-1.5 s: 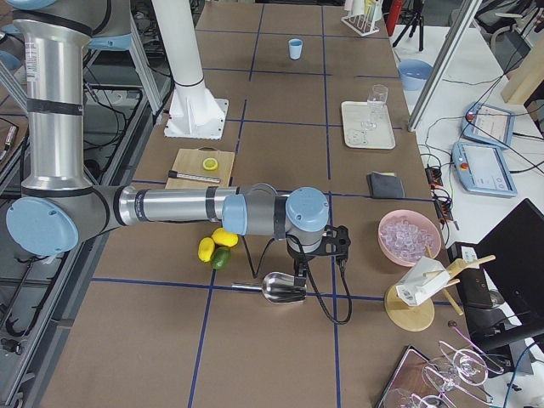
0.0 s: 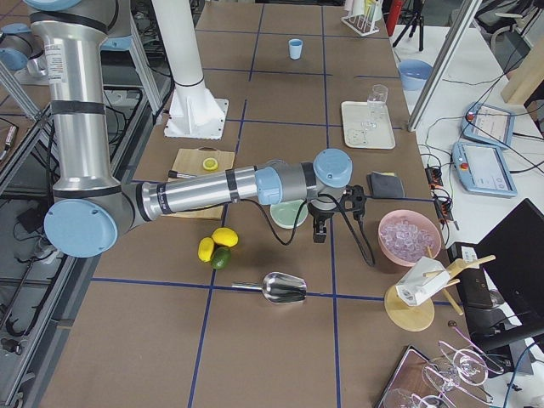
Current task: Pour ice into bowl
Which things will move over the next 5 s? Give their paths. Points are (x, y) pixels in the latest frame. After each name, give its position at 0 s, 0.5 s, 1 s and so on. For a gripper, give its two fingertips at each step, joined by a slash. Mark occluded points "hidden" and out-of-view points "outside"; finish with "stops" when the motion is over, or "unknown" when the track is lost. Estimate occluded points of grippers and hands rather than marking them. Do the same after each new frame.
pale green bowl: (289, 213) (289, 213) (289, 213) (289, 213) (289, 213) (290, 206) (294, 179) (298, 149) (297, 123) (296, 99) (296, 87)
robot's left gripper: outside (304, 9)/(302, 15) (294, 18)/(294, 24) (291, 17)/(292, 24) (291, 17)/(291, 23) (290, 16)/(291, 23) (286, 23)/(287, 30) (279, 33)/(281, 40) (275, 38)/(277, 46) (276, 39)/(278, 47) (281, 38)/(283, 45)
robot's right gripper: (316, 209)/(316, 237) (312, 199)/(310, 224) (293, 209)/(291, 232) (286, 215)/(284, 237) (285, 223)/(284, 235) (284, 224)/(284, 225) (286, 197)/(286, 198) (296, 160)/(296, 161) (293, 120)/(293, 121) (290, 99)/(289, 100) (293, 92)/(293, 93)

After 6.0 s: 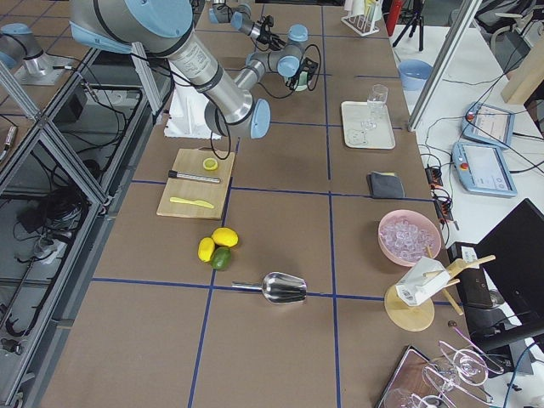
robot's left gripper: (285, 45)/(286, 52) (285, 46)/(285, 54) (286, 46)/(287, 54) (289, 43)/(290, 52) (292, 48)/(293, 57) (297, 46)/(298, 54) (300, 47)/(301, 55) (309, 42)/(308, 49) (314, 42)/(312, 50) (318, 47)/(315, 56) (319, 47)/(316, 58)
robot's right gripper: (292, 88)/(291, 89) (295, 91)/(293, 93) (299, 86)/(294, 96) (300, 83)/(293, 96) (301, 82)/(294, 95) (304, 86)/(297, 99) (308, 94)/(301, 107) (308, 100)/(302, 113) (306, 110)/(300, 125) (301, 120)/(296, 136) (297, 125)/(293, 141)

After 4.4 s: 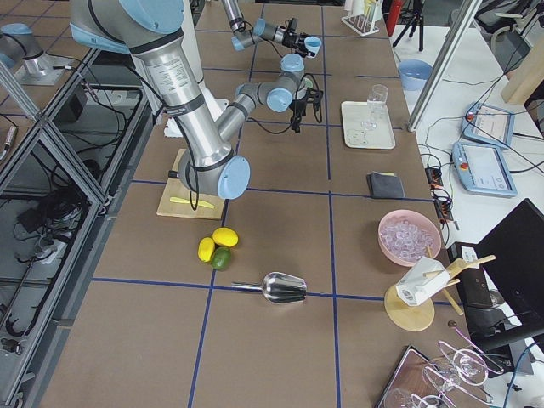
light blue cup: (312, 46) (313, 48) (310, 53) (308, 58) (305, 61) stops
robot's left gripper: (317, 46)/(315, 55) (319, 47)/(316, 58) (317, 50)/(313, 62) (313, 54)/(309, 67) (313, 53)/(308, 66) (311, 53)/(306, 64) (311, 52)/(307, 61) (311, 54)/(306, 62) (311, 54)/(306, 62) stops

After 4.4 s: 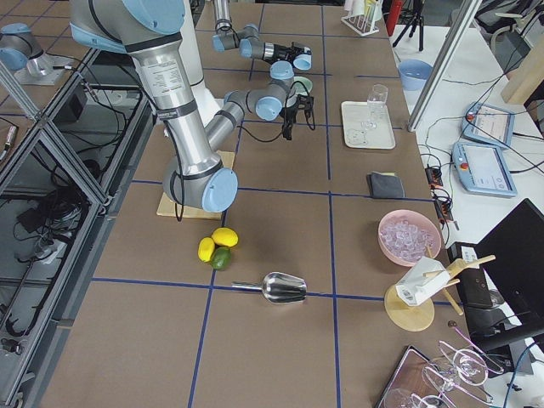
light blue cup: (303, 62) (301, 62) (300, 61) (298, 60) (297, 55) (296, 50) (296, 46) (297, 43) stops
robot's left gripper: (310, 53)/(306, 62) (309, 53)/(305, 65) (306, 57)/(302, 70) (304, 58)/(301, 70) (303, 57)/(301, 68) (301, 51)/(300, 59) (299, 41)/(298, 48) stops
robot's right gripper: (293, 123)/(289, 139) (293, 122)/(289, 138) (293, 121)/(289, 137) (293, 121)/(289, 137) (291, 118)/(287, 134) (288, 112)/(284, 128) (287, 103)/(282, 118) (289, 95)/(284, 110) (290, 91)/(285, 106) (293, 85)/(288, 100) (295, 83)/(291, 97)

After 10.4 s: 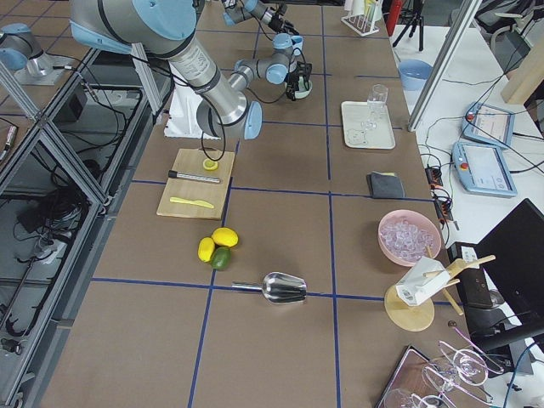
pale green bowl: (298, 88) (298, 85) (298, 83) (299, 81) (300, 80) (301, 93) (302, 118) (302, 149) (299, 185) (296, 216) (295, 220)
robot's left gripper: (298, 35)/(294, 44) (298, 35)/(295, 43) (301, 31)/(298, 40) (305, 26)/(301, 35) (311, 19)/(307, 29) (316, 14)/(311, 26) (319, 6)/(313, 18) (322, 1)/(316, 12) outside/(317, 8) stops
robot's right gripper: (297, 89)/(293, 101) (295, 93)/(294, 96) (295, 93)/(294, 94) (297, 87)/(297, 88) (299, 87)/(299, 87) (300, 100)/(300, 101) (303, 123)/(303, 124) (305, 160)/(305, 161) (298, 203)/(298, 204) (295, 229)/(295, 231) (299, 229)/(299, 239)

